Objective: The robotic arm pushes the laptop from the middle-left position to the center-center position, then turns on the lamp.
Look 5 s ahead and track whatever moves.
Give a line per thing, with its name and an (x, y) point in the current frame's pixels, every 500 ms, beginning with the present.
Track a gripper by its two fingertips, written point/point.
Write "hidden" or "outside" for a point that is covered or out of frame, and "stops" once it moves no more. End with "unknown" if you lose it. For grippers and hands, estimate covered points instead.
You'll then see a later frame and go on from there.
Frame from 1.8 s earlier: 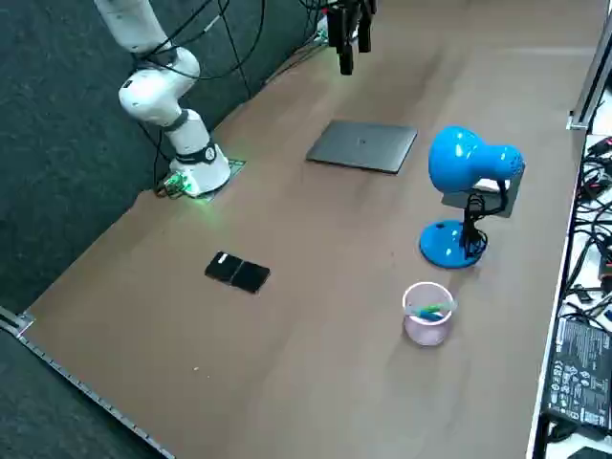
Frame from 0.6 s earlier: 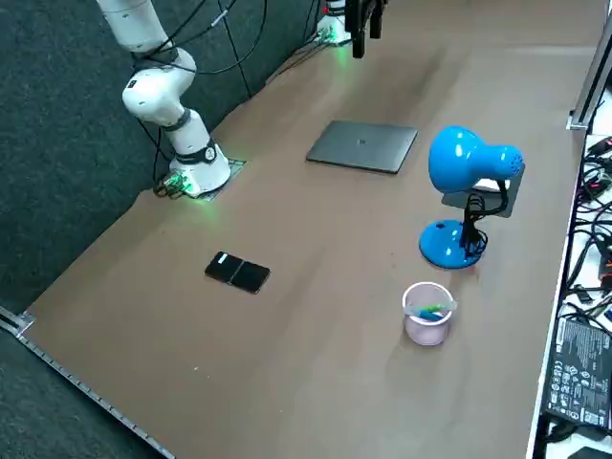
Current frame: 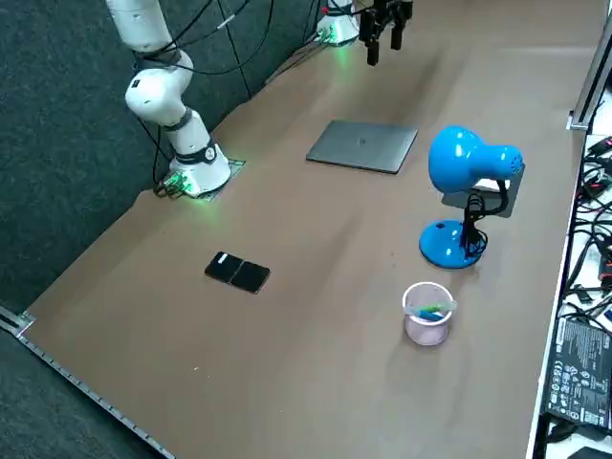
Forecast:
closed gray laptop: (362, 146) (362, 146) (362, 146) (362, 146) (362, 146) (359, 152) (356, 157) (353, 164) (346, 176) (339, 188) (334, 197)
black two-finger gripper: (372, 64)/(396, 49) (375, 74)/(403, 65) (377, 86)/(406, 82) (375, 98)/(401, 98) (373, 111)/(396, 115) (368, 120)/(392, 124) (363, 129)/(387, 132) (358, 138)/(382, 141) (352, 149)/(376, 152) (346, 159)/(370, 163) (343, 165)/(367, 168)

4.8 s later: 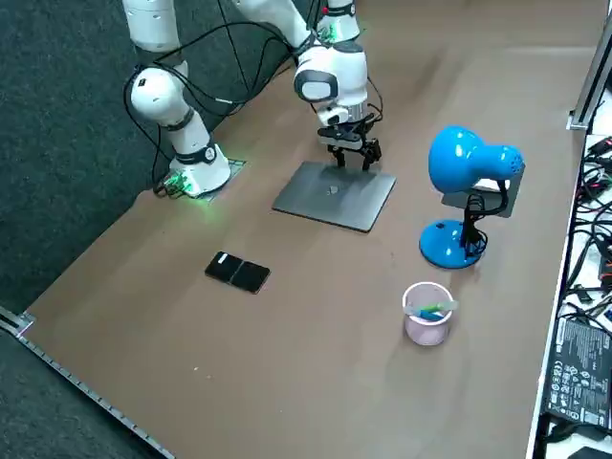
black two-finger gripper: (341, 166)/(365, 170) (346, 163)/(371, 165) (350, 159)/(377, 159) (363, 154)/(391, 151) (394, 145)/(418, 138) (410, 171)/(432, 163) (424, 196)/(445, 187) (434, 216)/(454, 205) (438, 223)/(458, 211) (442, 225)/(462, 212) (444, 225)/(463, 213)

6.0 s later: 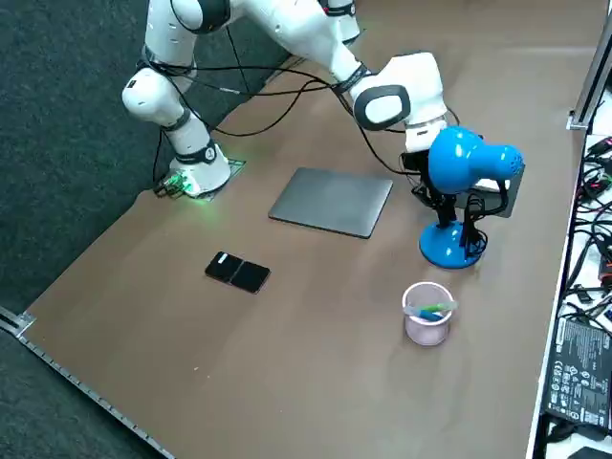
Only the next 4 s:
black two-finger gripper: (446, 226)/(465, 213) (449, 225)/(469, 212) (450, 210)/(469, 198) (451, 195)/(470, 184) (443, 174)/(460, 164) (432, 150)/(445, 141) (420, 126)/(430, 118) (398, 108)/(411, 95) (373, 92)/(391, 73)

